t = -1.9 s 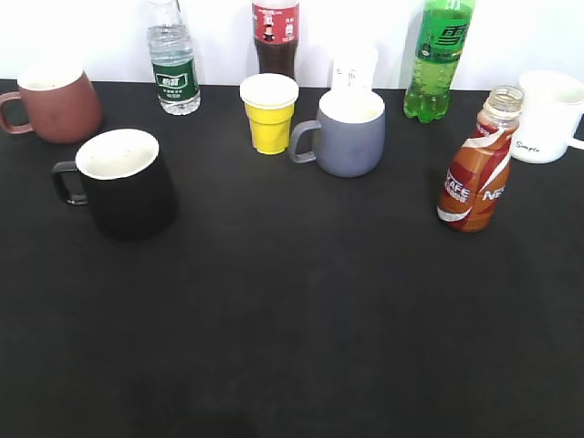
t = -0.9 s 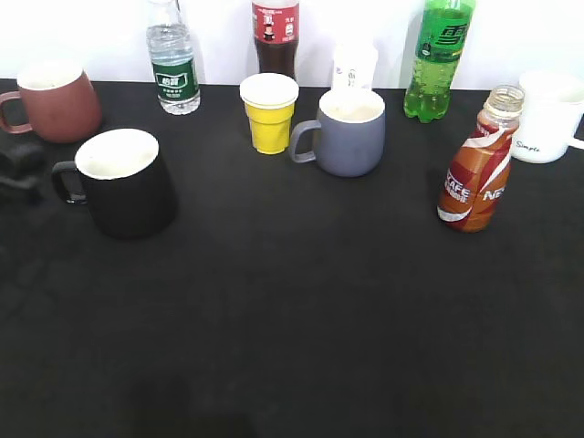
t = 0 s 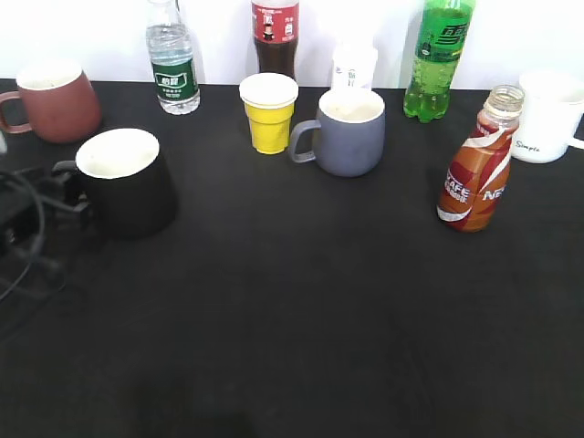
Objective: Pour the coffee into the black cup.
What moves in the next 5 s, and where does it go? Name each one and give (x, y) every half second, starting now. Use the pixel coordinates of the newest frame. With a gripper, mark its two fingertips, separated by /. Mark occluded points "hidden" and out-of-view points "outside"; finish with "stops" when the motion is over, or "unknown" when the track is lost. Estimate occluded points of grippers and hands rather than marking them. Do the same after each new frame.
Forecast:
black mug: (124, 183) (160, 176) (195, 168) (230, 161) (232, 162) (232, 164) (232, 164) (331, 161) (446, 165) (440, 156) (436, 157)
Nescafe coffee bottle: (479, 163) (479, 163) (479, 163) (479, 163) (480, 159) (480, 155) (483, 156) (532, 37) (551, 7) (550, 18) (549, 25)
robot's left gripper: (42, 177)/(76, 179) (88, 156)/(93, 157) (198, 110)/(202, 112) (205, 119)/(209, 121) (205, 120)/(209, 122) (205, 122)/(209, 125) (205, 122)/(209, 125) (305, 105)/(309, 108) (411, 101)/(416, 104) (400, 104)/(405, 107) (397, 101)/(402, 104)
robot's right gripper: outside outside outside outside (507, 201)/(559, 189) (456, 200)/(503, 188) (433, 184)/(467, 172) (464, 84)/(506, 47) (491, 13)/outside (506, 35)/outside (512, 42)/outside

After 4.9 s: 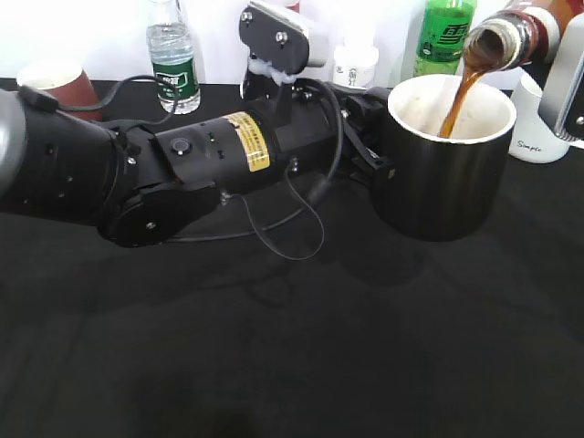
black mug: (436, 157) (436, 159) (435, 163) (434, 165) (434, 166) (422, 156) (392, 123) (155, 110) (157, 131) (161, 140) (161, 140)
Nescafe coffee bottle: (549, 26) (549, 25) (548, 26) (545, 30) (544, 33) (543, 29) (545, 11) (543, 14) (543, 14) (536, 27) (525, 48)
robot's left gripper: (397, 101)/(402, 104) (396, 103)/(401, 106) (395, 108)/(400, 110) (394, 109)/(399, 111) (394, 109)/(399, 111) (393, 111)/(398, 113) (353, 77)/(358, 79) (114, 80)/(119, 81) (117, 106)/(122, 107) (113, 121)/(129, 123) (85, 101)/(105, 107)
robot's right gripper: (512, 42)/outside (513, 41)/outside (517, 45)/outside (520, 47)/outside (521, 46)/outside (525, 40)/outside (495, 36)/outside (493, 22)/outside (493, 22)/outside (493, 22)/outside (473, 72)/(515, 57)

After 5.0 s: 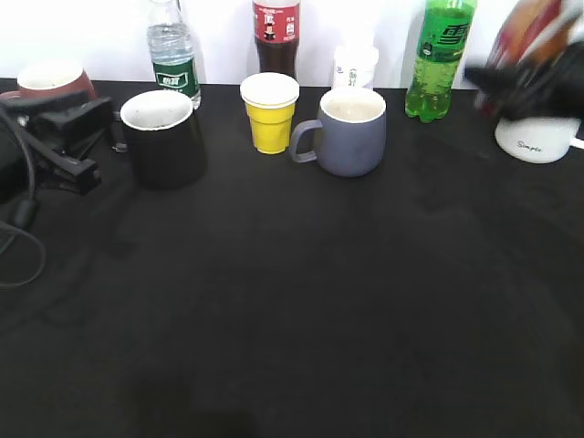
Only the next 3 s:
Nescafe coffee bottle: (525, 48) (485, 127) (481, 135) stops
robot's left gripper: (85, 101)/(105, 107) (82, 84)/(104, 95) (84, 98)/(105, 109) outside/(15, 137) outside stops
robot's right gripper: (473, 72)/(515, 57) (440, 158)/(475, 149) (456, 184)/(502, 172) outside outside stops

